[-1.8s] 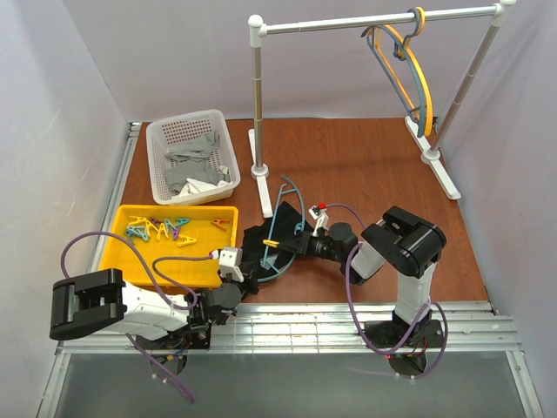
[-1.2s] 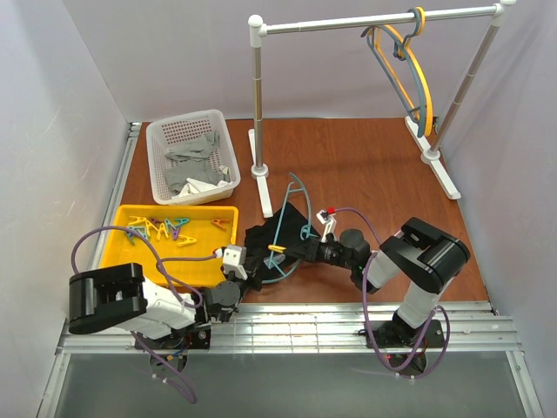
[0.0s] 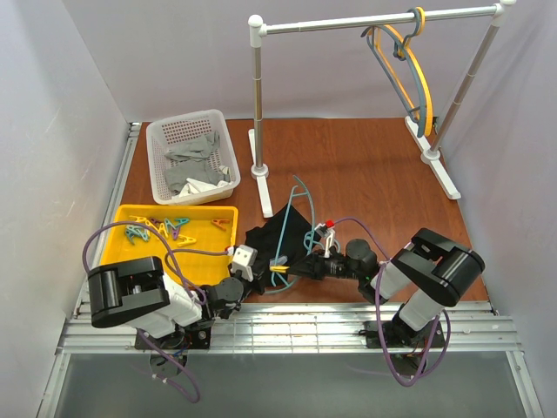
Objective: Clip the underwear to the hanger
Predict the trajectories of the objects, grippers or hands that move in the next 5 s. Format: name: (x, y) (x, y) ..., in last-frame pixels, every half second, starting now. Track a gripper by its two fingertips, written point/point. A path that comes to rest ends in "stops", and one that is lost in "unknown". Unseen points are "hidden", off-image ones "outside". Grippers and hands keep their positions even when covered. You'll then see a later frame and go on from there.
teal hanger: (294, 237) (294, 239) (293, 240) (292, 242) (289, 243) (287, 244) stops
left gripper: (269, 266)/(271, 273) (268, 265)/(270, 272) (271, 265)/(273, 272) (274, 265)/(275, 272) (271, 264)/(273, 272) (266, 262)/(269, 272) (263, 260)/(265, 272) (257, 247)/(258, 264) (228, 223)/(234, 240) (209, 221)/(215, 232) (202, 222)/(208, 230)
right gripper: (287, 267)/(286, 273) (288, 269)/(287, 274) (286, 271)/(286, 276) (285, 272)/(284, 277) (287, 271)/(287, 276) (291, 269)/(290, 275) (294, 260)/(294, 267) (301, 218)/(296, 234) (316, 178)/(299, 196) (314, 173)/(304, 190) (313, 172)/(305, 190)

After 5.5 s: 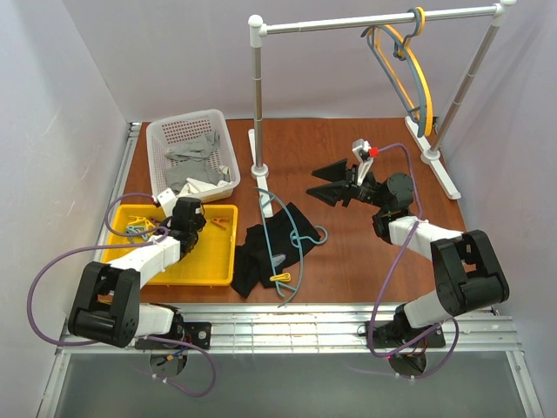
yellow clothespin: hidden hidden hidden hidden hidden hidden (333, 274) hidden (312, 273) stops
left gripper: (197, 223)/(205, 230) (200, 224)/(206, 230) (204, 226)/(207, 230) (227, 222)/(230, 226) (271, 227)/(272, 232) (331, 239)/(329, 244) (337, 267)/(335, 271) (322, 272)/(322, 280) (312, 250)/(316, 260) (291, 238)/(296, 249) (273, 231)/(277, 243)
right gripper: (312, 172)/(306, 192) (311, 174)/(306, 192) (310, 176)/(305, 193) (313, 173)/(307, 191) (321, 182)/(321, 199) (332, 197)/(343, 213) (339, 219)/(349, 234) (339, 235)/(350, 249) (323, 257)/(337, 269) (312, 267)/(329, 277) (304, 274)/(323, 282)

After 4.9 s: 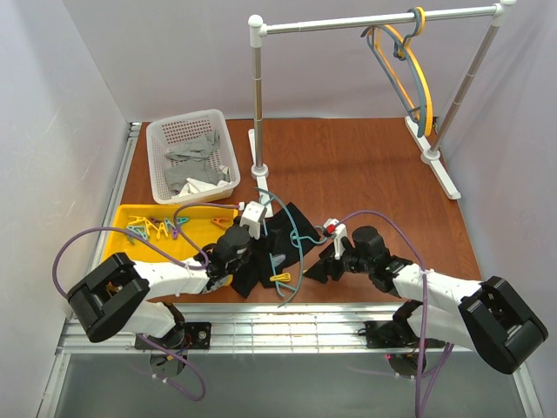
yellow clothespin: (312, 273) (312, 273) (312, 273) (312, 273) (312, 273) hidden hidden hidden hidden hidden (296, 230)
left gripper: (272, 232)/(278, 244) (275, 230)/(273, 240) (273, 229)/(272, 239) (274, 229)/(273, 236) (274, 230)/(274, 236) (275, 230)/(274, 235) (275, 230)/(274, 235) (275, 230)/(274, 235) (274, 230)/(273, 235) (270, 229)/(269, 234) (262, 227)/(264, 236)
right gripper: (305, 273)/(324, 281) (304, 280)/(320, 287) (300, 282)/(315, 290) (302, 278)/(314, 286) (305, 276)/(315, 286) (305, 277)/(313, 288) (305, 279)/(312, 289) (304, 281)/(310, 290) (305, 281)/(311, 290) (310, 270)/(314, 278) (301, 232)/(298, 238)

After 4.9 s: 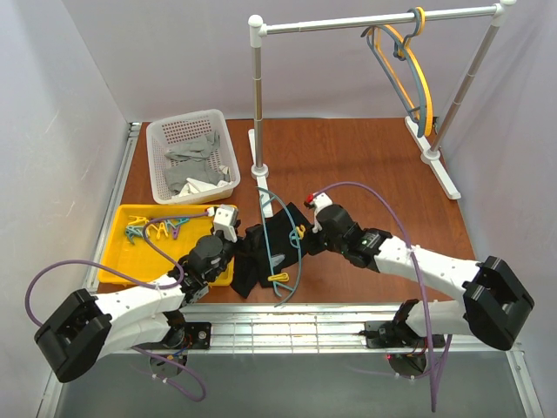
yellow clothespin: (300, 233) (277, 221) (272, 221) (269, 221) (268, 222) (269, 224) (266, 220) (263, 217) (261, 217) (259, 219) (259, 222)
left gripper: (263, 226)/(264, 234) (259, 230)/(263, 241) (262, 240)/(264, 251) (265, 249)/(266, 259) (268, 256)/(269, 263) (271, 259)/(271, 265) (271, 259)/(271, 264) (271, 259)/(271, 264) (270, 259)/(270, 264) (268, 257)/(268, 263) (243, 229)/(247, 249)
right gripper: (305, 234)/(302, 240) (284, 224)/(280, 229) (279, 222)/(275, 227) (276, 221)/(272, 227) (275, 222)/(272, 227) (276, 224)/(273, 230) (274, 219)/(271, 225) (271, 216)/(268, 221) (268, 216)/(266, 221) (266, 218)/(265, 223) (267, 221)/(265, 226)

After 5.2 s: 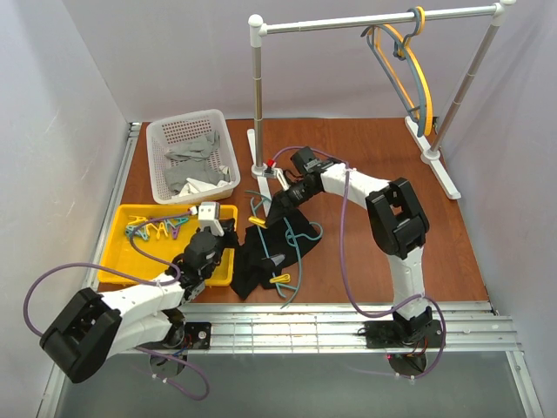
black underwear: (273, 249) (273, 249) (273, 249) (289, 247) (305, 246) (309, 245) (313, 244) (316, 244) (320, 246) (315, 246) (310, 245)
teal hanger: (281, 246) (281, 246) (284, 246) (300, 247) (316, 248) (317, 248) (319, 248) (319, 249) (317, 250) (315, 247) (312, 245)
yellow clothespin: (279, 279) (279, 279) (279, 279) (286, 276) (292, 274) (293, 273) (293, 272) (291, 269) (285, 265) (278, 268) (276, 270)
yellow clothespin: (259, 223) (280, 225) (302, 211) (316, 195) (331, 179) (326, 195) (322, 212) (319, 221) stops
left gripper: (235, 220)/(240, 245) (259, 200)/(264, 217) (273, 212)/(277, 220) (299, 220)/(300, 228) (324, 229)/(324, 235) (316, 230)/(316, 236) (309, 232)/(309, 238) (305, 234)/(305, 240) (306, 238)/(305, 244) (301, 235)/(301, 241) (299, 233)/(299, 239)
right gripper: (267, 222)/(265, 227) (289, 224)/(286, 229) (309, 212)/(306, 218) (322, 198)/(319, 203) (336, 184)/(332, 189) (332, 199)/(328, 204) (328, 215)/(324, 220) (326, 224)/(322, 229) stops

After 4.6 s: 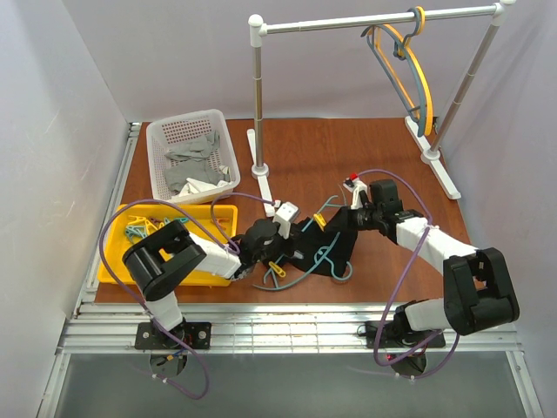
black underwear: (313, 246) (309, 245) (305, 244) (304, 243) (303, 242) (302, 240) (301, 242) (304, 255) (304, 255) (304, 255) (289, 251)
teal hanger: (314, 246) (312, 245) (310, 244) (309, 241) (308, 239) (307, 237) (309, 236) (320, 245) (320, 245) (320, 245) (307, 247)
yellow clothespin: (277, 269) (275, 270) (274, 271) (275, 270) (276, 270) (276, 270) (285, 270) (334, 274) (334, 274) (332, 273) (294, 278)
yellow clothespin: (320, 222) (317, 223) (315, 224) (311, 220) (307, 216) (305, 214) (302, 209) (300, 198) (304, 205) (309, 218) (312, 230)
left gripper: (300, 234)/(300, 240) (298, 232)/(298, 238) (297, 231)/(297, 237) (295, 229)/(296, 236) (294, 228)/(295, 234) (293, 227)/(294, 233) (294, 227)/(294, 233) (307, 237)/(308, 245) (294, 226)/(298, 237) (289, 217)/(291, 225) (294, 211)/(294, 217)
right gripper: (326, 226)/(323, 231) (324, 227)/(320, 232) (321, 228)/(317, 233) (318, 223)/(314, 228) (314, 219)/(311, 224) (312, 215)/(309, 221) (310, 209)/(308, 214) (309, 199)/(306, 204) (312, 206)/(310, 211) (317, 219)/(315, 224) (320, 231)/(317, 236)

